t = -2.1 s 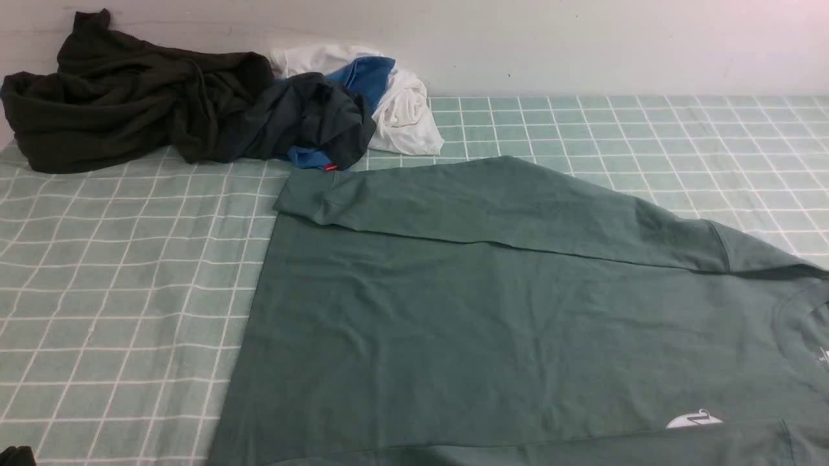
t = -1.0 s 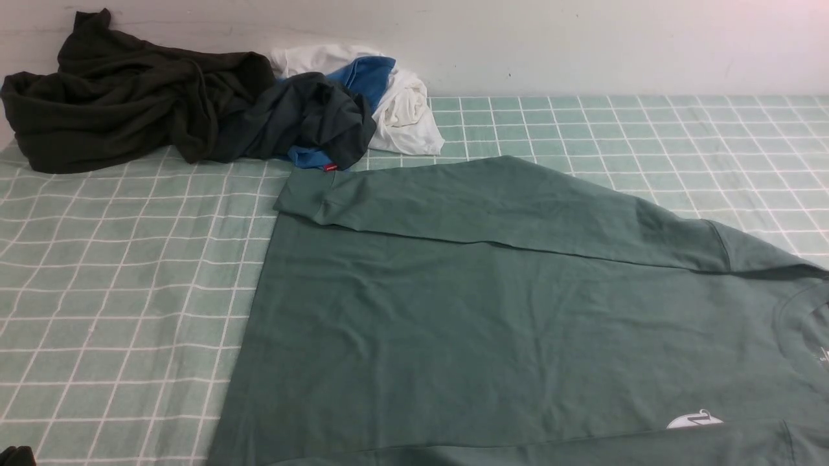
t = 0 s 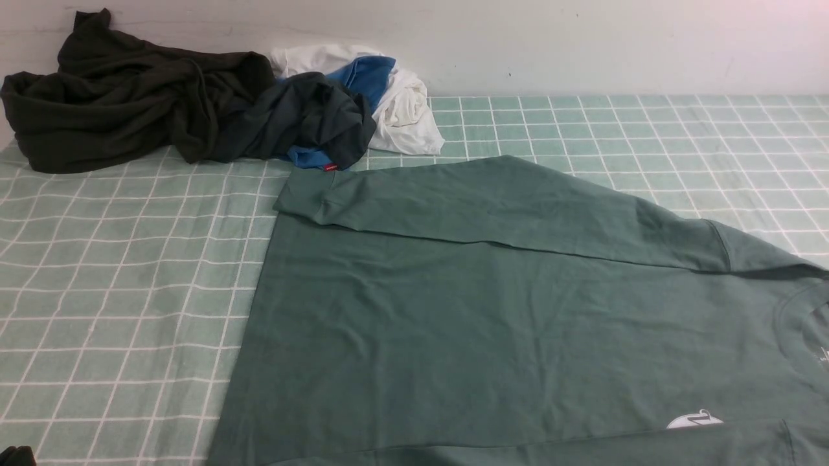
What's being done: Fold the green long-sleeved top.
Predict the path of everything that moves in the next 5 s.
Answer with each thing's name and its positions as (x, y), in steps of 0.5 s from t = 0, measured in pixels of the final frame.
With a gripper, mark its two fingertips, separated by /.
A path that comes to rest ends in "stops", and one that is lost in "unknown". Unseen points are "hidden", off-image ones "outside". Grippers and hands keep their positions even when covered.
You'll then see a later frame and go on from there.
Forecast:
robot's left gripper: (30, 462)/(30, 462) (30, 462)/(30, 462) (39, 462)/(39, 462) (114, 453)/(114, 453) (85, 402)/(85, 402) (91, 391)/(91, 391) outside outside outside (306, 349)/(307, 349) (354, 207)/(354, 207)
robot's right gripper: outside outside outside outside outside (800, 366)/(800, 366) outside (743, 451)/(743, 451) (742, 449)/(742, 449) (751, 399)/(751, 399) (806, 366)/(806, 366)

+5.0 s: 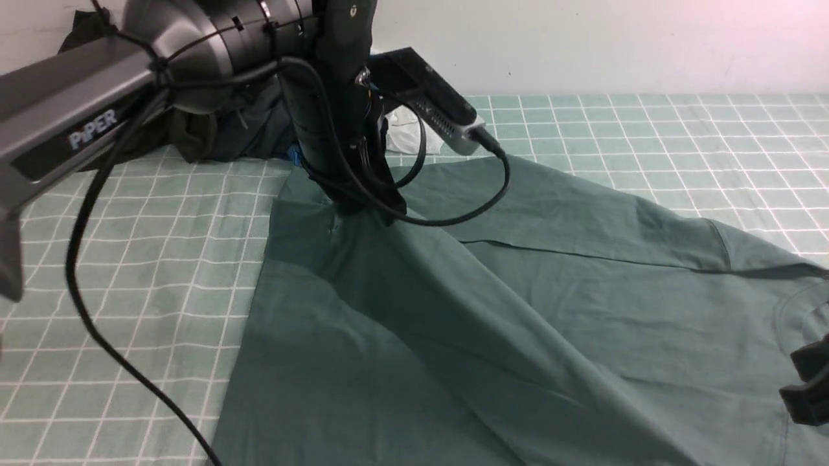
robot's left gripper: (354, 207)/(354, 207) (327, 245)/(338, 255) (259, 173)/(294, 182) (275, 203)/(305, 205) (292, 201)/(295, 201) (319, 166)/(321, 167) (348, 127)/(350, 128) (264, 355)/(266, 356) (231, 428)/(266, 453) outside outside
robot's right gripper: (806, 366)/(806, 366) (802, 359)/(802, 359) (766, 357)/(766, 357) (754, 356)/(754, 356) (752, 351)/(752, 351) (747, 346)/(747, 346) (764, 341)/(764, 341) (758, 334)/(758, 334) (777, 420)/(777, 420) outside outside

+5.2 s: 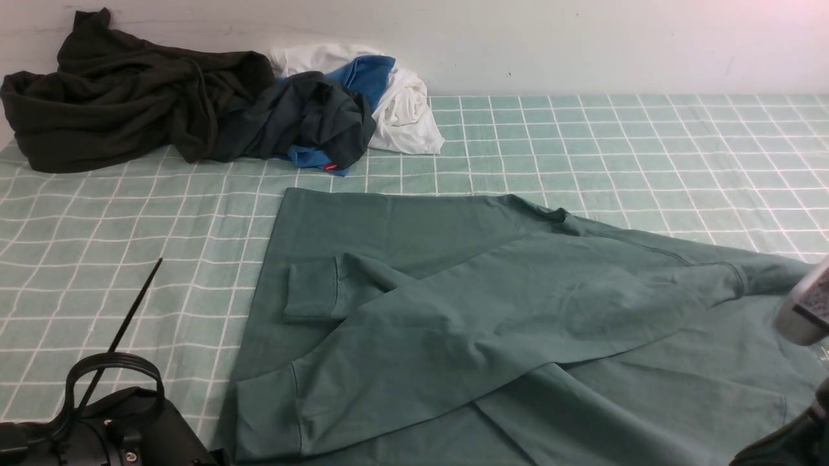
green long-sleeved top: (518, 347) (515, 349) (505, 357) (503, 359) (503, 358) (496, 332) (488, 283) (495, 266) stops
robot's left gripper: outside outside outside outside outside (208, 438)/(209, 440) (249, 175)/(251, 176) (272, 172)/(274, 175) (255, 152)/(283, 169) (258, 165)/(265, 169) (262, 216)/(262, 216)
robot's right gripper: outside outside outside outside outside (728, 365)/(728, 362) (664, 211)/(665, 209) (622, 203)/(628, 198) (575, 201)/(608, 186) (495, 223)/(525, 212) (676, 138)/(713, 133)

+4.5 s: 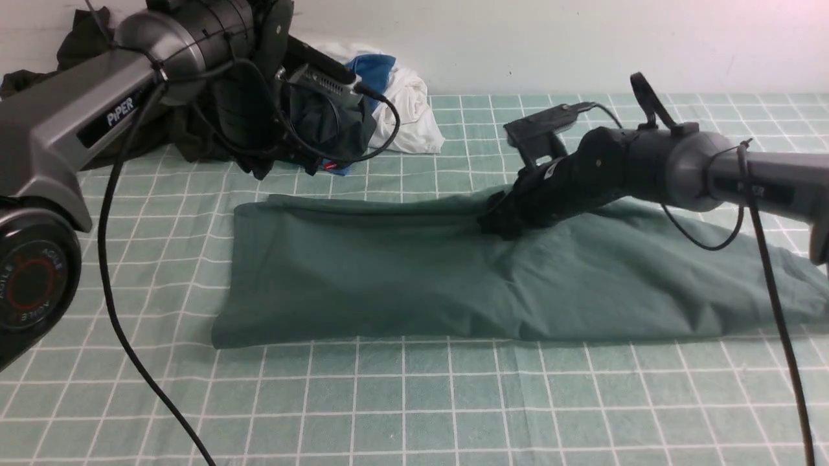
green long-sleeved top: (499, 271) (499, 269) (499, 268) (501, 268) (502, 268) (503, 268) (516, 263) (482, 253) (429, 265) (412, 275) (412, 274)
robot's left gripper: (258, 165)/(265, 169) (262, 216)/(262, 216) (250, 338)/(250, 338) (246, 335)/(246, 335) (247, 335)/(247, 335) (245, 328)/(245, 328) (218, 237)/(218, 237) (135, 164)/(135, 164) outside outside outside
robot's right gripper: (495, 223)/(525, 212) (676, 138)/(713, 133) (786, 217)/outside (806, 306)/outside (797, 307)/outside (820, 304)/(824, 304) outside (599, 68)/(602, 67) (318, 201)/(321, 200) (303, 191)/(326, 179) (463, 131)/(480, 120)

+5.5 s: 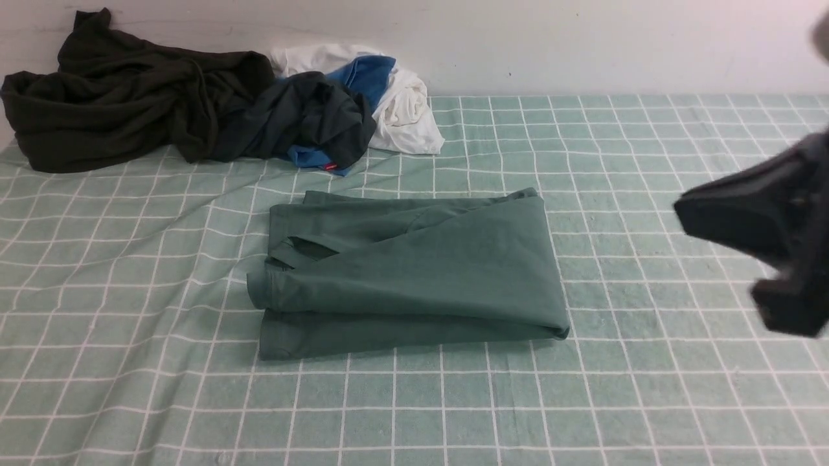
robot's left gripper: outside outside outside outside outside outside outside outside outside outside (5, 461)/(5, 461)
robot's right gripper: (684, 210)/(686, 209) outside outside outside outside outside stops

